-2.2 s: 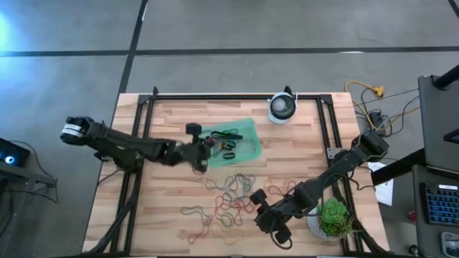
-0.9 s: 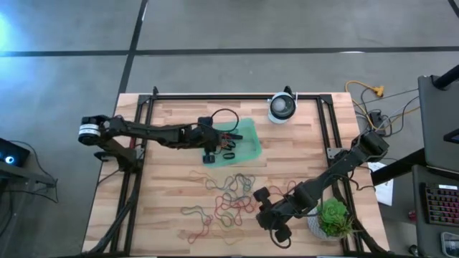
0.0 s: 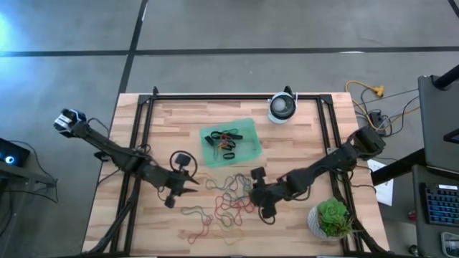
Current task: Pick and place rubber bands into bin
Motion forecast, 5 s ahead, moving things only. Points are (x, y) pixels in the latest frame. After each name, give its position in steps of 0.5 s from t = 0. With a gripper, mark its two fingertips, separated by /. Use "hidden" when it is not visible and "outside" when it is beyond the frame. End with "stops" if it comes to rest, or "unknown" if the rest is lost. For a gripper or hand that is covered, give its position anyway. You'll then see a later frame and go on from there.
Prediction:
gray rubber band: (235, 187) (235, 187) (235, 187) (235, 187) (235, 187) (235, 187) (235, 187) (235, 187) (235, 187) (232, 184) (228, 164)
robot's right gripper: (249, 196)/(249, 193) (246, 199)/(245, 197) (243, 197)/(242, 195) (243, 197)/(242, 194) (243, 196)/(242, 194) (244, 195)/(243, 192) (244, 195)/(243, 192) (245, 193)/(245, 192) (242, 190)/(242, 190) (236, 178)/(236, 178) (226, 158)/(226, 158)

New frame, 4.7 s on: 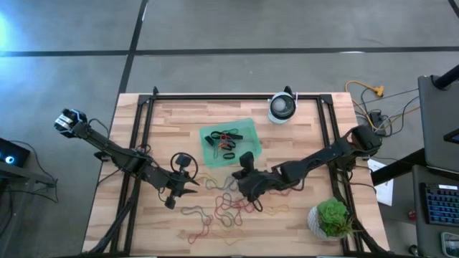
gray rubber band: (231, 182) (226, 153) (232, 147) (239, 142) stops
robot's left gripper: (200, 185)/(198, 191) (199, 185)/(198, 191) (199, 185)/(198, 191) (200, 186)/(198, 191) (201, 187)/(199, 192) (202, 193)/(200, 198) (204, 206)/(202, 211) (206, 212)/(204, 217) (207, 213)/(205, 218) stops
robot's right gripper: (232, 174)/(232, 173) (223, 140)/(223, 140) (232, 127)/(232, 127) (233, 131)/(234, 130) (236, 152)/(236, 147) (245, 187)/(243, 183) (250, 203)/(249, 200) stops

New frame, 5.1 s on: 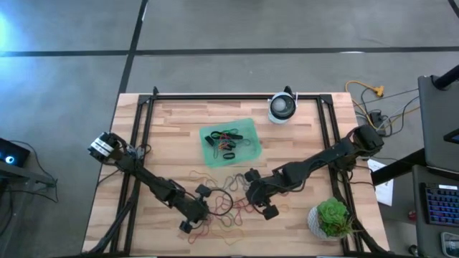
red rubber band: (200, 230) (200, 230) (200, 230) (200, 230) (200, 230) (200, 230) (201, 229) (207, 219) (213, 204) (215, 170) (219, 143)
robot's left gripper: (209, 215)/(207, 220) (211, 218)/(209, 222) (214, 220)/(211, 224) (214, 220)/(212, 225) (212, 221)/(209, 225) (212, 222)/(209, 226) (211, 223)/(211, 223) (214, 216)/(214, 216) (217, 199)/(217, 199) (217, 154)/(217, 154) (220, 137)/(220, 137)

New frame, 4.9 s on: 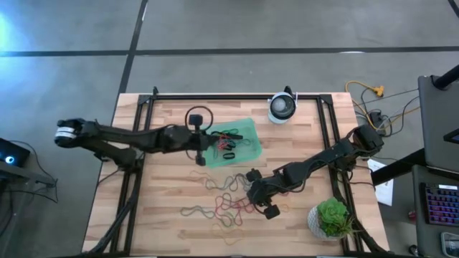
gray rubber band: (231, 201) (231, 201) (231, 201) (231, 201) (231, 201) (231, 201) (231, 201) (231, 201) (231, 201) (231, 201) (231, 191)
robot's left gripper: (219, 137)/(219, 137) (222, 136)/(222, 136) (222, 132)/(222, 136) (217, 153)/(217, 158) (208, 189)/(206, 194) stops
robot's right gripper: (251, 203)/(250, 200) (252, 203)/(250, 200) (252, 203)/(250, 200) (254, 201)/(253, 198) (244, 204)/(243, 201) (243, 206)/(241, 204) (239, 207)/(237, 203) (238, 210)/(235, 203) (238, 207)/(236, 201) (237, 205)/(237, 204) (237, 203)/(237, 203)

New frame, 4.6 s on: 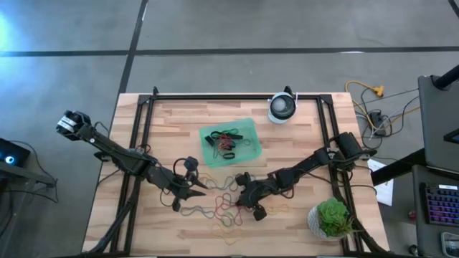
gray rubber band: (231, 201) (232, 188) (232, 174) (232, 150) (236, 138) (240, 140) (243, 144) stops
robot's left gripper: (208, 189)/(206, 193) (207, 189)/(206, 193) (207, 189)/(206, 193) (207, 189)/(206, 193) (207, 189)/(206, 193) (207, 189)/(206, 193) (202, 185)/(201, 189) (210, 185)/(209, 189) (213, 182)/(212, 186) stops
robot's right gripper: (236, 204)/(236, 204) (237, 202)/(237, 202) (235, 180)/(235, 180) (233, 139)/(233, 139) (237, 132)/(237, 132) (240, 136)/(241, 131) (240, 159)/(238, 152) (250, 198)/(246, 192) (253, 204)/(250, 199) stops

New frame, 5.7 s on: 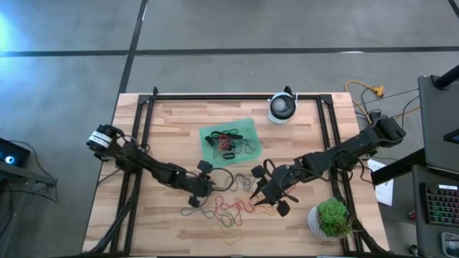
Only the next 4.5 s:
robot's left gripper: (215, 184)/(214, 188) (216, 182)/(215, 187) (215, 187)/(214, 191) (216, 185)/(215, 189) (215, 184)/(214, 187) (215, 187)/(215, 187) (219, 202)/(219, 202) (215, 191)/(215, 192) (215, 187)/(215, 190) (215, 192)/(214, 195)

